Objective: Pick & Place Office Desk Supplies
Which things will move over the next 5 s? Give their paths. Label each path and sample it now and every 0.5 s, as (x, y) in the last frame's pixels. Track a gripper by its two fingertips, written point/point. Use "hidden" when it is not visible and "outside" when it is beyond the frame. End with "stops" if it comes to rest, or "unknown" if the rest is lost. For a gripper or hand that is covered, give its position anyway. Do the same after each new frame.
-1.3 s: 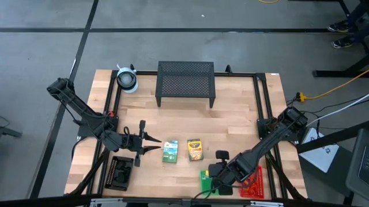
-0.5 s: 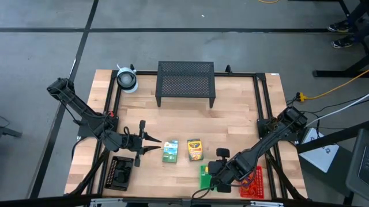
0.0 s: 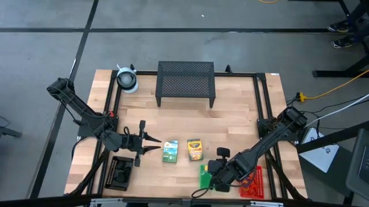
robot's left gripper: (162, 141)/(161, 146) (162, 141)/(161, 146) (162, 141)/(161, 146) (162, 141)/(161, 146) (160, 130)/(160, 134) (160, 130)/(160, 134) (165, 136)/(163, 139) (167, 138)/(165, 141) (169, 140)/(167, 142) (168, 145)/(166, 147) (170, 143)/(170, 144)
robot's right gripper: (214, 172)/(214, 168) (213, 173)/(214, 167) (213, 173)/(214, 167) (214, 172)/(214, 166) (207, 160)/(208, 154) (200, 152)/(202, 146) stops

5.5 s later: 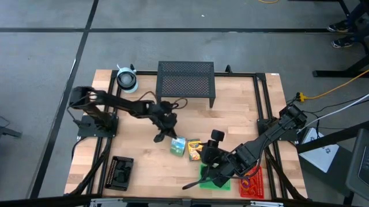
crayon box with blue-green back: (178, 146) (182, 136) (183, 130) (182, 129) (180, 127) (179, 126) (178, 126) (176, 122) (171, 130) stops
robot's left gripper: (177, 136)/(177, 136) (176, 127)/(176, 127) (176, 123)/(176, 123) (175, 126)/(175, 126) (173, 132)/(173, 132) (174, 128)/(174, 128) (174, 124)/(174, 124) (172, 118)/(172, 118) (163, 124)/(163, 124) (161, 133)/(161, 133) (161, 130)/(161, 130)
robot's right gripper: (197, 150)/(198, 144) (191, 140)/(195, 134) (186, 137)/(192, 127) (185, 132)/(191, 124) (185, 132)/(190, 125) (187, 128)/(188, 127) (186, 126)/(186, 126) (185, 130)/(188, 124) (172, 138)/(178, 126) (167, 139)/(172, 128) (168, 134)/(170, 129)

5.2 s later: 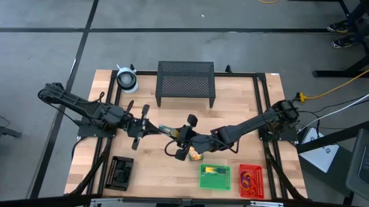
crayon box with blue-green back: (169, 132) (174, 132) (181, 152) hidden hidden hidden hidden hidden hidden hidden hidden
green plastic basket: (215, 177) (215, 177) (215, 177) (215, 177) (215, 177) (215, 177) (215, 176) (215, 174) (215, 172) (215, 170) (215, 169)
robot's left gripper: (161, 131)/(161, 131) (151, 111)/(150, 120) (143, 102)/(144, 110) (153, 116)/(153, 123) (159, 121)/(158, 128) stops
robot's right gripper: (168, 134)/(170, 130) (174, 134)/(176, 130) (183, 151)/(184, 147) (204, 180)/(204, 175) (209, 184)/(209, 179) (214, 181)/(215, 177) (215, 178)/(216, 173) (220, 175)/(221, 171) (216, 171)/(217, 167) (215, 170)/(215, 166) (213, 172)/(216, 163)

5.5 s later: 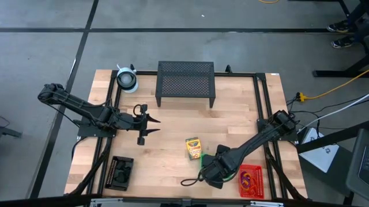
robot's left gripper: (160, 123)/(160, 129) (160, 126)/(159, 132) (175, 139)/(173, 145) (189, 143)/(188, 148) (190, 148)/(190, 148) (190, 148)/(190, 148) (189, 148)/(189, 149) (189, 147)/(189, 147) (189, 146)/(189, 146) stops
robot's right gripper: (215, 172)/(217, 163) (213, 168)/(216, 159) (192, 142)/(199, 133) (195, 140)/(202, 132) (197, 142)/(204, 134) stops

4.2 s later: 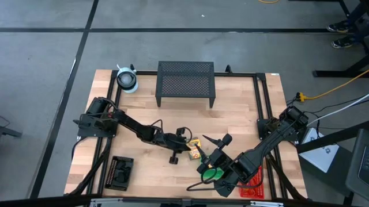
yellow crayon box with blue-green back: (194, 148) (195, 148) (196, 147) (195, 147) (187, 148) (188, 151) stops
robot's left gripper: (191, 149)/(191, 149) (190, 147)/(190, 147) (191, 145)/(191, 145) (183, 150)/(183, 150) (175, 153)/(175, 153) (172, 154)/(172, 154) (174, 143)/(174, 145) (177, 136)/(176, 140) (184, 136)/(183, 141) (191, 142)/(190, 147) (189, 145)/(188, 148)

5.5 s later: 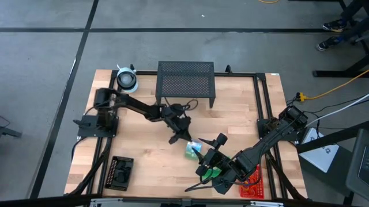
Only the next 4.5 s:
yellow crayon box with blue-green back: (193, 150) (187, 136) (178, 133) (174, 131) (176, 131) (179, 130) (178, 131) (174, 139) (174, 159) (183, 171)
robot's left gripper: (191, 143)/(191, 143) (182, 131)/(182, 131) (171, 133)/(171, 133) (167, 126)/(167, 126) (170, 123)/(170, 123) (173, 127)/(173, 127) (172, 126)/(172, 127) (146, 112)/(145, 117) (147, 117)/(146, 122) (151, 119)/(150, 124)
robot's right gripper: (193, 147)/(199, 138) (193, 143)/(200, 134) (187, 137)/(194, 128) (180, 137)/(188, 126) (176, 136)/(184, 124) (176, 134)/(183, 125) (178, 132)/(180, 128) (173, 143)/(174, 138) (175, 158)/(174, 153) (198, 177)/(197, 173)

